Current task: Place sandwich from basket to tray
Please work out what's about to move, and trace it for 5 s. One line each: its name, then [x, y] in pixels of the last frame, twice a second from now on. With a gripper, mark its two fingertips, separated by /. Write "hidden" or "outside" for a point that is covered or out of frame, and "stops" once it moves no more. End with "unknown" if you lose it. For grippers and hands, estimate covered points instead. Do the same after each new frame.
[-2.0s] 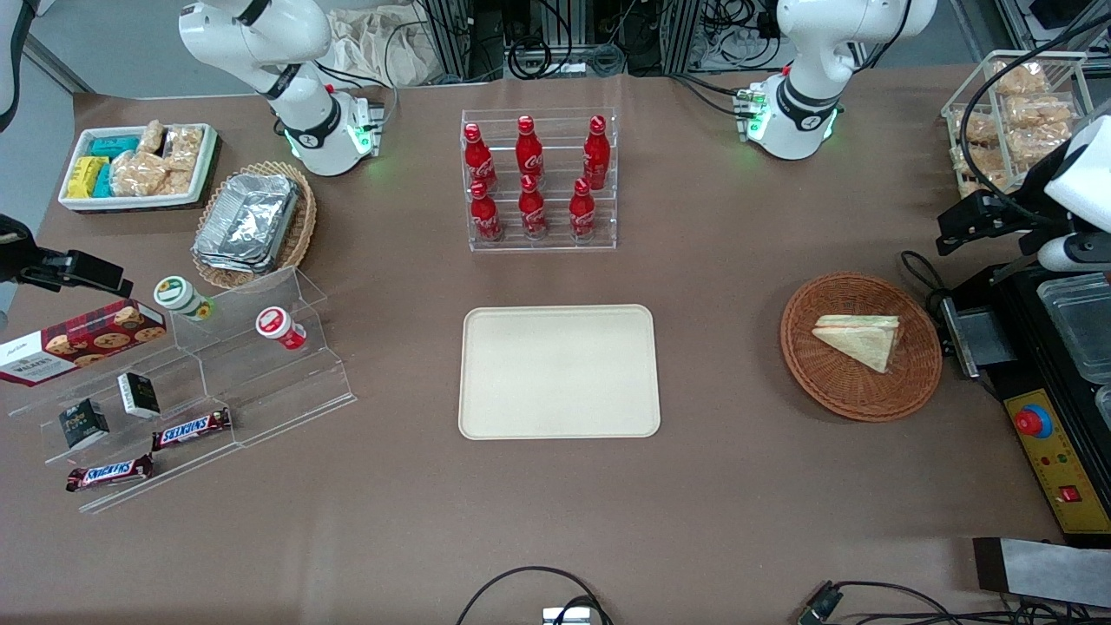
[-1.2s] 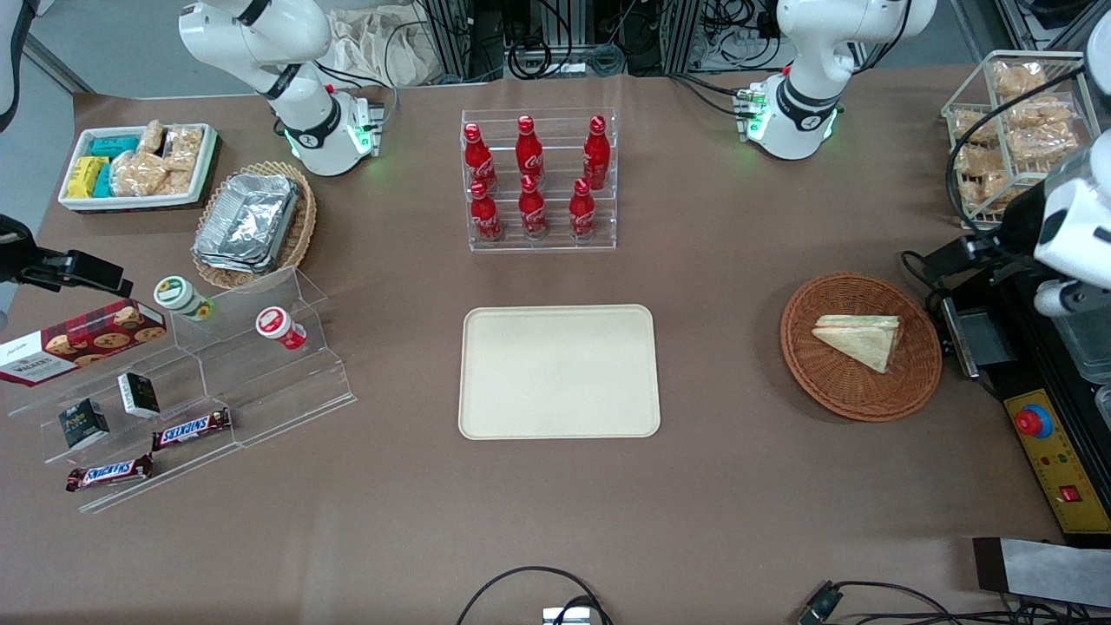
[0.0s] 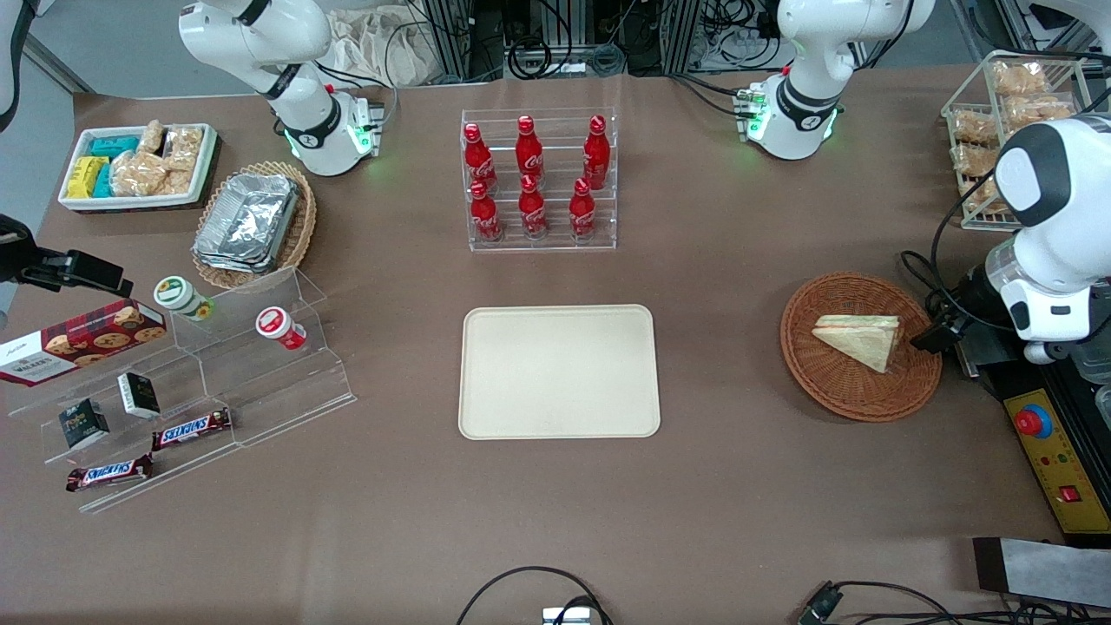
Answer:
wrapped triangular sandwich: [859, 340] [859, 340] [859, 340] [859, 340] [859, 340] [858, 340] [855, 338] [836, 328] [789, 320] [738, 326] [694, 340]
gripper: [916, 344]/[945, 306] [902, 341]/[924, 304] [888, 341]/[907, 306] [878, 345]/[895, 310] [874, 349]/[890, 316] [876, 341]/[882, 329] [879, 342]/[884, 332] [853, 330]/[861, 321] [818, 311]/[827, 306] [748, 322]/[758, 318] [687, 338]/[697, 335]

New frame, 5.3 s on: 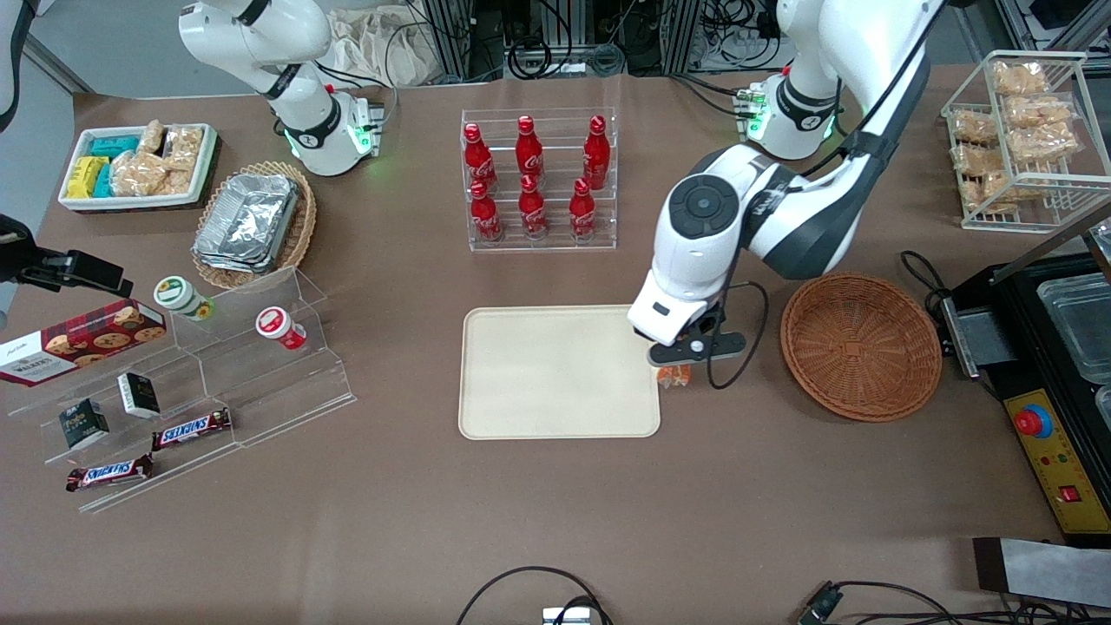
wrapped triangular sandwich: [670, 349] [628, 344] [615, 344] [603, 344] [603, 345] [606, 345] hidden [606, 345] stops
gripper: [666, 343]/[677, 341] [625, 341]/[638, 341] [607, 345]/[620, 346] [600, 347]/[613, 348] [591, 347]/[620, 350] [585, 355]/[631, 359] [602, 373]/[652, 373] [644, 402]/[697, 392] [719, 425]/[772, 404] [782, 430]/[835, 404] [861, 409]/[921, 389]

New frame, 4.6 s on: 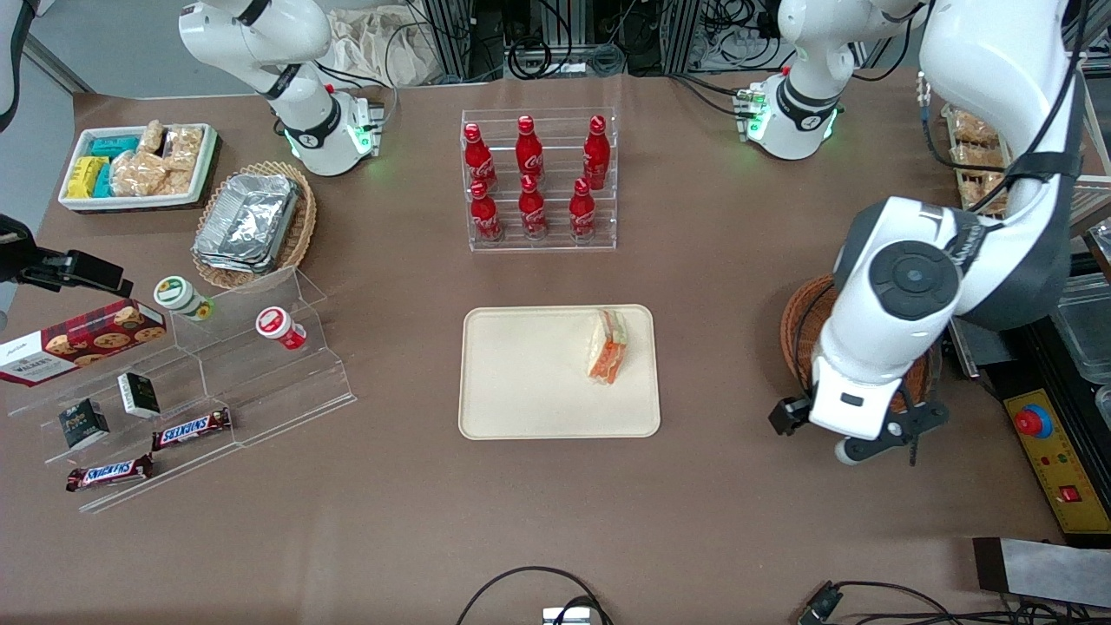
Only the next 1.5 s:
gripper: [789, 429]/[844, 404] [872, 403]/[934, 384] [939, 336]/[1012, 330] [961, 275]/[1041, 275]

